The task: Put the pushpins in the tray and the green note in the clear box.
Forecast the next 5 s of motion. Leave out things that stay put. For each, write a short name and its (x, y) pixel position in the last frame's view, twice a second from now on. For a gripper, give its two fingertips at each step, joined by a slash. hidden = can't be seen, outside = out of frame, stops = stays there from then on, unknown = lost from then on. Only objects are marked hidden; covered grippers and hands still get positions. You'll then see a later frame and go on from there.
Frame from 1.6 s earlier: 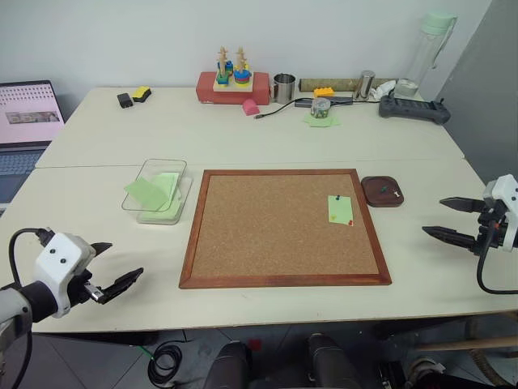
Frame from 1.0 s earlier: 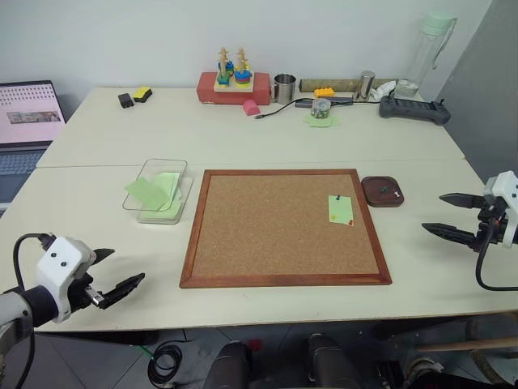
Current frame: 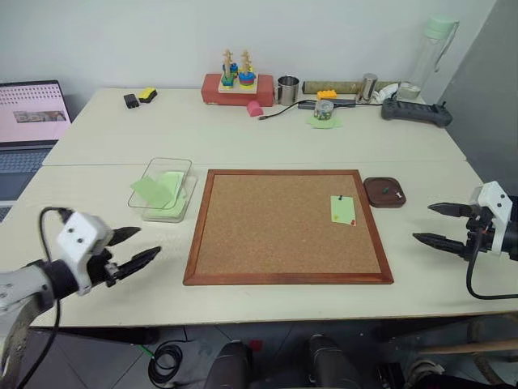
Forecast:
blue pushpin: (340, 198) (339, 198) (338, 198) hidden (340, 198) (340, 196) (343, 182) (381, 190) stops
left gripper: (141, 229)/(161, 248) (226, 220)/(235, 230) (293, 214)/(294, 216) (291, 219)/(291, 220) stops
right gripper: (427, 207)/(413, 235) (392, 194)/(378, 222) (361, 182)/(346, 209) (351, 181)/(334, 199) (345, 191)/(337, 201) (339, 194)/(338, 197) (342, 180)/(342, 182) (381, 188)/(380, 191) (383, 188)/(380, 192) (372, 195)/(360, 213) (361, 205)/(350, 221)

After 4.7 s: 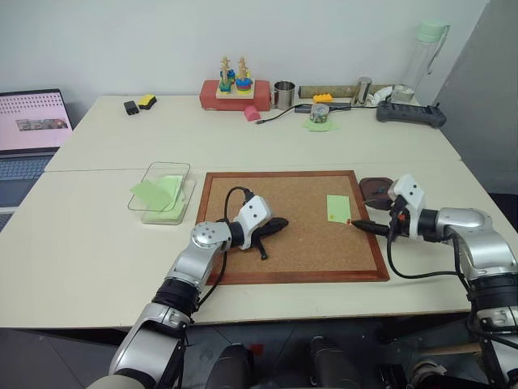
red pushpin: (349, 221) (349, 219) (348, 217) (349, 213) (361, 204) (372, 194) hidden hidden hidden hidden hidden
yellow pushpin: (333, 216) (333, 216) (333, 216) (333, 216) (333, 216) (333, 216) (332, 216) (332, 216) (331, 216) (331, 212) (330, 200)
green note: (339, 209) (339, 209) (339, 208) (338, 209) (338, 209) (338, 210) (338, 210) (338, 210) (338, 210) (339, 202) (339, 187)
left gripper: (287, 220)/(288, 222) (287, 220)/(288, 222) (287, 220)/(288, 222) (287, 220)/(288, 222) (287, 220)/(288, 222) (287, 220)/(288, 222) (287, 220)/(288, 222) (287, 220)/(288, 222) (287, 220)/(287, 222) (286, 220)/(287, 222) (276, 209)/(281, 213)
right gripper: (364, 203)/(351, 222) (358, 206)/(350, 220) (352, 210)/(348, 217) (348, 211)/(347, 213) (361, 201)/(360, 204) (373, 192)/(372, 194) (367, 193)/(362, 199) (350, 200)/(343, 210) (334, 207)/(327, 219) (331, 206)/(329, 212) (328, 196)/(328, 199)

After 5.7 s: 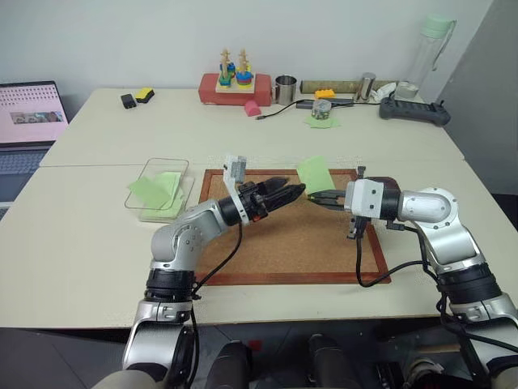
yellow pushpin: (311, 197) (304, 209) (303, 211) (305, 211) (349, 174) (378, 193) hidden hidden hidden hidden (375, 190)
green note: (316, 177) (307, 186) (306, 190) (307, 190) (295, 203) (287, 197) (275, 191) (195, 161) (156, 163) (162, 186) (160, 188)
left gripper: (290, 179)/(305, 186) (301, 183)/(314, 191) (310, 191)/(312, 193) (310, 195)/(312, 197) (302, 189)/(303, 190) (292, 182)/(294, 183) (278, 174)/(280, 176) (196, 142)/(198, 144) (146, 135)/(158, 137) (133, 141)/(159, 145) (105, 194)/(135, 216)
right gripper: (308, 195)/(308, 199) (302, 207)/(301, 211) (300, 208)/(299, 212) (303, 209)/(302, 213) (347, 171)/(346, 176) (378, 188)/(377, 194) (377, 164)/(362, 181) (326, 162)/(320, 192) (309, 171)/(307, 203) (308, 174)/(306, 207) (352, 181)/(348, 211)

